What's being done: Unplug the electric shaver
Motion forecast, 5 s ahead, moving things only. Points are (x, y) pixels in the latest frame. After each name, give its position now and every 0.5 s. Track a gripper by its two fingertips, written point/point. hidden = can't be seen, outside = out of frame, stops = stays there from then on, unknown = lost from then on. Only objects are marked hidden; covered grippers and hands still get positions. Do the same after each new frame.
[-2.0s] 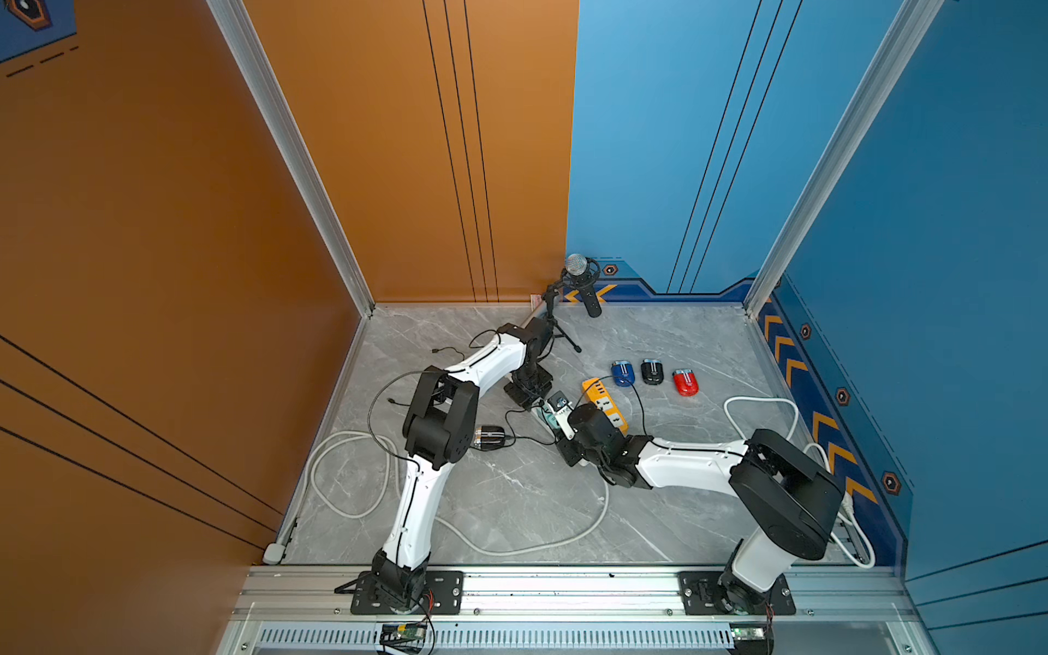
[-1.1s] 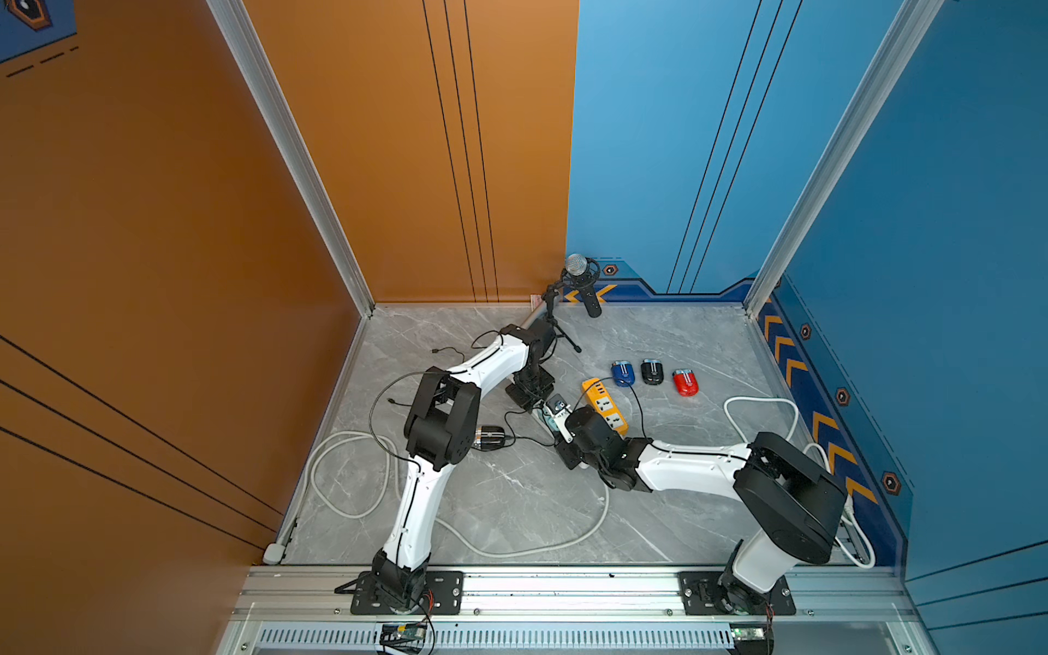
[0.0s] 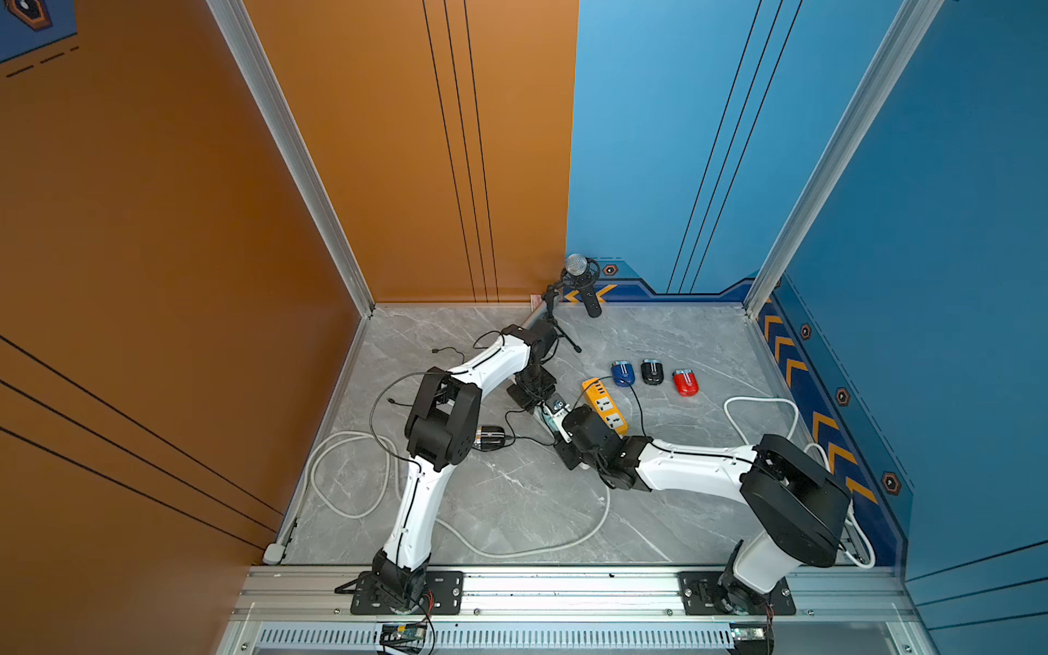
teal charger of blue shaver: (557, 421) (557, 416) (563, 404) (578, 432) (597, 440) (617, 448) (632, 454) hidden hidden hidden hidden
robot's left gripper: (531, 412)/(543, 402) (533, 409)/(545, 399) (531, 406)/(543, 397) (538, 397)/(551, 388) (527, 393)/(556, 379) (515, 370)/(550, 358) (503, 369)/(539, 357) (486, 371)/(522, 359) (471, 389)/(508, 377) (464, 394)/(502, 380) (441, 437)/(473, 410)
robot's right gripper: (557, 433)/(565, 425) (560, 424)/(570, 420) (563, 416)/(573, 410) (574, 444)/(584, 436) (577, 477)/(585, 468) (607, 469)/(618, 463) (628, 467)/(640, 462) (606, 492)/(616, 485) (602, 494)/(614, 485) (581, 501)/(599, 483) (567, 486)/(590, 455)

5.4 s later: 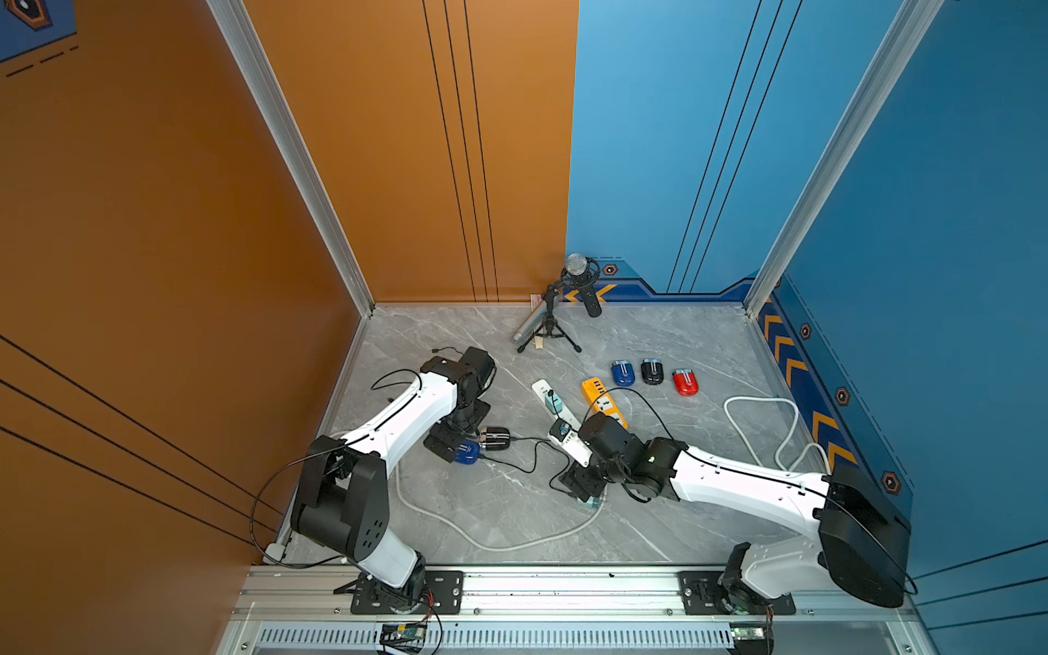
blue electric shaver: (465, 450) (465, 450) (465, 450) (465, 450) (464, 445) (463, 438) (462, 434) (462, 434) (468, 431) (471, 433) (477, 422)
robot's left gripper: (447, 457)/(472, 424) (450, 474)/(468, 441) (454, 467)/(470, 441) (456, 464)/(470, 441) (454, 450)/(472, 430) (460, 413)/(483, 396) (444, 429)/(476, 412) (451, 436)/(482, 424) (456, 429)/(481, 420) (455, 435)/(477, 426) (464, 418)/(486, 405)
robot's right gripper: (561, 480)/(581, 448) (569, 464)/(590, 435) (570, 463)/(591, 435) (564, 460)/(586, 433) (533, 458)/(551, 435) (498, 428)/(514, 419) (500, 436)/(517, 428) (510, 441)/(528, 431) (513, 442)/(531, 432) (513, 442)/(531, 432) (496, 430)/(512, 421)

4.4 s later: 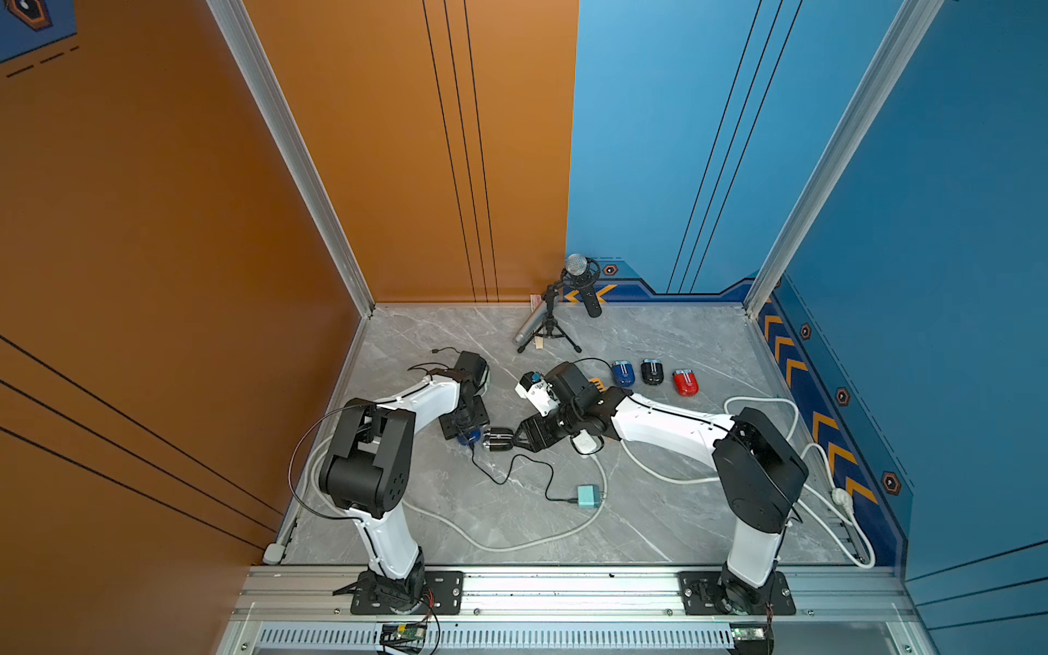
blue electric shaver: (470, 436) (475, 425) (486, 418) (486, 413) (487, 409) (489, 407) (494, 401) (498, 396) (492, 392) (477, 386) (476, 390)
robot's left gripper: (456, 433)/(478, 424) (457, 417)/(479, 404) (472, 412)/(494, 399) (469, 409)/(490, 393) (468, 406)/(487, 388) (466, 401)/(485, 383) (473, 398)/(491, 379) (479, 396)/(497, 377) (483, 394)/(500, 375) (460, 386)/(477, 367) (457, 389)/(478, 372)
robot's right gripper: (513, 442)/(531, 432) (502, 432)/(519, 423) (485, 430)/(499, 423) (487, 423)/(495, 420) (487, 418)/(491, 417) (488, 413)/(490, 413) (497, 410)/(499, 410) (503, 408)/(505, 408) (507, 406)/(509, 406) (517, 411)/(519, 411) (510, 458)/(513, 457)

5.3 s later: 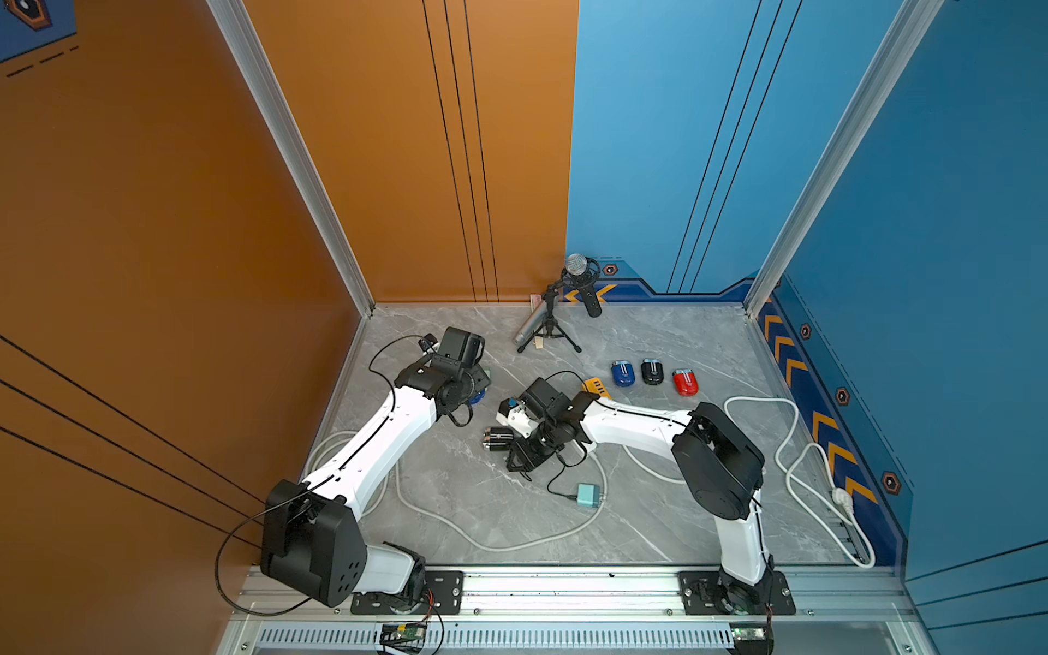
blue electric shaver: (475, 395) (490, 400) (528, 396) (566, 393) (605, 390) (616, 391) (626, 391) stops
robot's left gripper: (457, 392)/(479, 376) (477, 394)/(499, 381) (500, 389)/(523, 379) (547, 380)/(571, 372) (595, 382)/(618, 375) (613, 378)/(635, 372) (617, 386)/(638, 381) (621, 390)/(642, 385) (624, 393)/(649, 386) (621, 364)/(650, 359) (532, 359)/(563, 349)
robot's right gripper: (509, 468)/(519, 461) (520, 454)/(541, 439) (533, 437)/(557, 428) (590, 400)/(616, 402) (664, 406)/(690, 418) (667, 424)/(694, 437) (665, 429)/(693, 444) (665, 432)/(693, 447) (664, 433)/(693, 447) (653, 423)/(682, 429) (586, 497)/(607, 471)

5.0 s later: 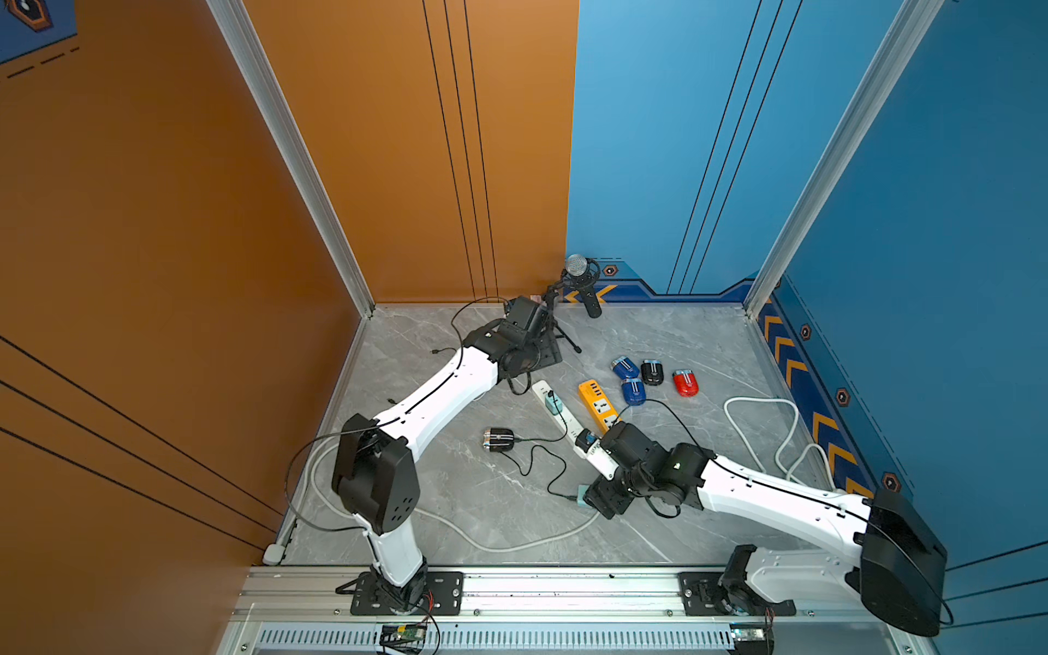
teal charger of blue shaver: (588, 495) hidden hidden hidden (468, 388) hidden hidden (455, 418) (455, 418) (455, 418) hidden
robot's left gripper: (525, 360)/(555, 350) (472, 375)/(502, 360) (455, 379)/(484, 362) (422, 386)/(451, 365) (386, 393)/(417, 368) (383, 393)/(413, 367) (385, 395)/(416, 370) (401, 381)/(433, 357) (433, 372)/(464, 353) (494, 381)/(518, 365) (522, 389)/(542, 372)
robot's right gripper: (586, 499)/(607, 473) (584, 507)/(599, 477) (583, 507)/(591, 488) (543, 480)/(550, 462) (464, 402)/(474, 389) (451, 414)/(463, 405) (446, 431)/(465, 413) (469, 411)/(492, 390) (538, 380)/(566, 364) (570, 394)/(596, 383) (552, 404)/(574, 393)

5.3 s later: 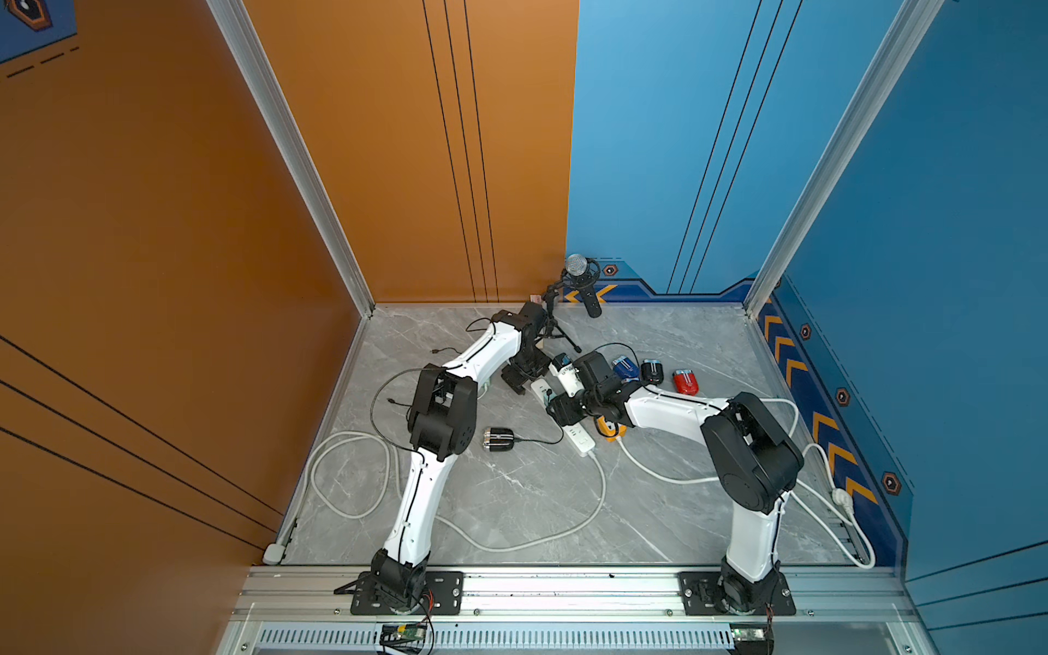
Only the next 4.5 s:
teal charger of black shaver: (555, 403) (553, 403) (545, 404) (545, 406) (545, 407) hidden (545, 408) (541, 400) (545, 430) (551, 457)
robot's left gripper: (524, 392)/(544, 375) (525, 394)/(544, 377) (525, 403)/(540, 388) (528, 403)/(539, 393) (534, 404)/(546, 394) (535, 406)/(547, 397) (536, 405)/(548, 396) (536, 405)/(548, 396) (541, 392)/(553, 384) (539, 390)/(564, 377)
robot's right gripper: (548, 410)/(567, 399) (544, 411)/(554, 404) (540, 414)/(548, 407) (543, 413)/(551, 406) (549, 412)/(558, 407) (550, 415)/(558, 408) (549, 414)/(558, 408) (541, 405)/(550, 398) (550, 435)/(558, 427) (555, 470)/(562, 460)

